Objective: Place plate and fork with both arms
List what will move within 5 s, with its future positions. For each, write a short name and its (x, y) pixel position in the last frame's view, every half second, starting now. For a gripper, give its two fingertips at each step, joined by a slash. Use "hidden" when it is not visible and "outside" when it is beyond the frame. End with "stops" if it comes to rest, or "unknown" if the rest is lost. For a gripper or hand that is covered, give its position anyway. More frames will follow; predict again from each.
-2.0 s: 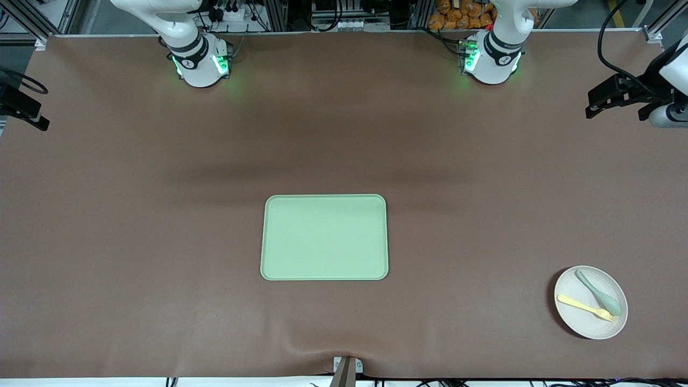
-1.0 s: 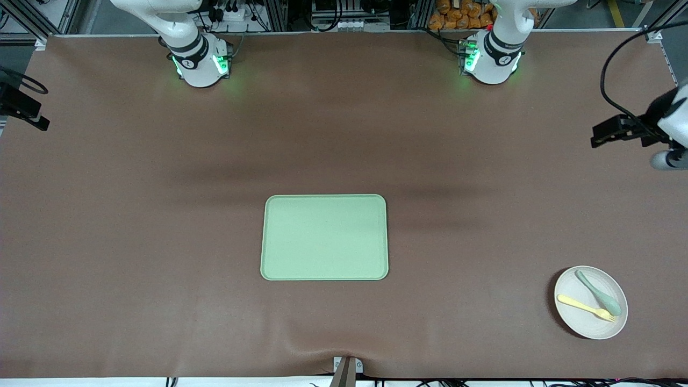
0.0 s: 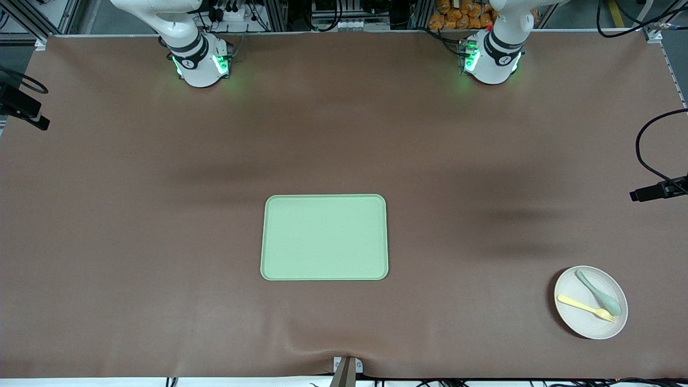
round beige plate: (591, 302) (591, 302) (591, 302) (591, 302) (591, 302) (591, 302) (591, 302) (589, 298) (565, 297) (525, 301) (485, 295)
yellow fork: (586, 307) (586, 307) (586, 307) (586, 307) (586, 307) (586, 307) (586, 307) (583, 302) (558, 300) (518, 303) (477, 298)
pale green spoon: (600, 295) (600, 295) (600, 295) (600, 295) (600, 295) (600, 295) (600, 295) (600, 292) (578, 294) (540, 301) (500, 298)
robot's left gripper: (633, 197)/(670, 188) (641, 219)/(676, 209) (652, 236)/(687, 225) (655, 249)/(683, 235) (621, 264)/(640, 247) (612, 279)/(627, 260) (600, 285)/(614, 265) (602, 281)/(608, 273) (607, 281)/(609, 280) (561, 293)/(562, 293) (516, 292)/(517, 291)
robot's right gripper: outside/(46, 126) outside/(46, 126) outside/(47, 126) outside/(47, 126) outside/(45, 126) outside/(44, 126) (4, 126)/(51, 127) (11, 120)/(57, 121) (19, 107)/(63, 108) (22, 107)/(66, 108) (20, 113)/(63, 114)

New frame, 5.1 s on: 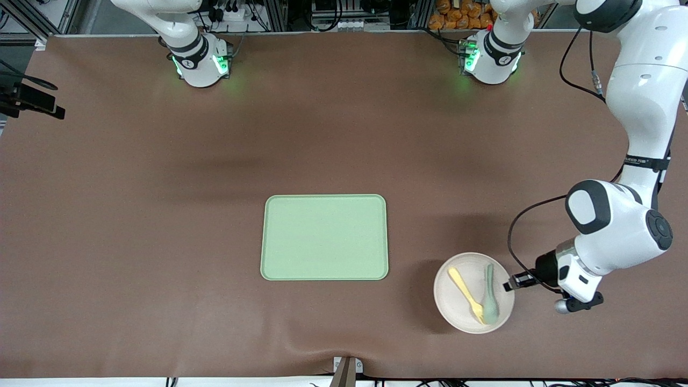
round beige plate: (474, 292) (401, 259) (351, 237) (341, 238) (340, 236) stops
yellow fork: (467, 296) (396, 260) (347, 237) (337, 239) (335, 238) stops
pale green spoon: (490, 296) (417, 266) (365, 245) (354, 246) (353, 243) (348, 241) stops
robot's left gripper: (505, 288)/(506, 287) (437, 265)/(439, 265) (383, 243)/(384, 244) (367, 243)/(369, 243) (367, 241)/(369, 241) (362, 239)/(368, 239) (388, 256)/(413, 253) (459, 250)/(490, 242) (514, 232)/(547, 220) (533, 209)/(570, 199) (562, 186)/(602, 178)
robot's right gripper: (21, 113)/(63, 115) (29, 124)/(70, 125) (35, 127)/(75, 127) (47, 148)/(85, 149) (72, 168)/(109, 170) (84, 178)/(119, 180) (118, 190)/(153, 192) (176, 212)/(211, 213) (230, 228)/(264, 229) (297, 233)/(328, 233) (307, 232)/(334, 230)

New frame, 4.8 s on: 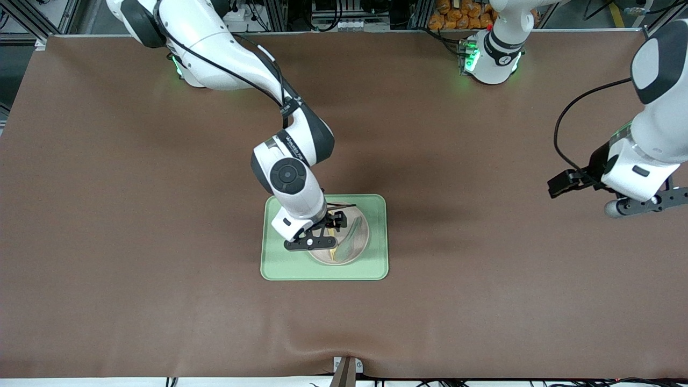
yellow fork: (331, 234) (331, 234) (331, 234) (331, 234) (331, 234) (331, 234) (329, 234) (322, 234) (316, 234) (298, 239) (278, 242)
robot's left gripper: (551, 195)/(590, 187) (562, 180)/(603, 173) (566, 174)/(608, 169) (565, 169)/(607, 164) (569, 165)/(612, 162) (569, 164)/(612, 162) (569, 164)/(612, 162) (571, 162)/(615, 159) (586, 151)/(631, 147) (588, 151)/(634, 146) (576, 148)/(622, 144)
robot's right gripper: (307, 231)/(337, 229) (309, 231)/(334, 229) (317, 226)/(338, 224) (316, 229)/(336, 226) (319, 230)/(335, 228) (321, 230)/(335, 228) (326, 229)/(333, 228) (322, 227)/(328, 227) (315, 222)/(321, 221) (298, 226)/(304, 227) (271, 241)/(277, 241)

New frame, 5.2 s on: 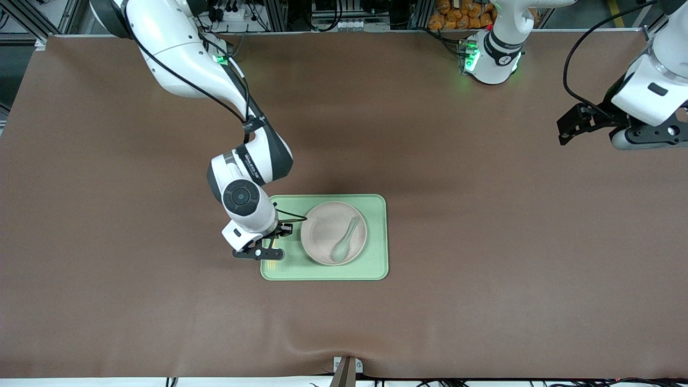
yellow fork: (272, 242) (280, 239) (285, 237) stops
robot's left gripper: (563, 142)/(609, 139) (567, 121)/(614, 120) (572, 116)/(619, 116) (568, 115)/(613, 116) stops
robot's right gripper: (270, 235)/(276, 236) (276, 230)/(282, 230) (283, 229)/(289, 229) (272, 230)/(292, 229) (223, 230)/(256, 232) (132, 225)/(165, 233) (56, 180)/(92, 188) (35, 138)/(75, 143) (18, 144)/(61, 149) (29, 141)/(73, 144) (20, 137)/(64, 140)

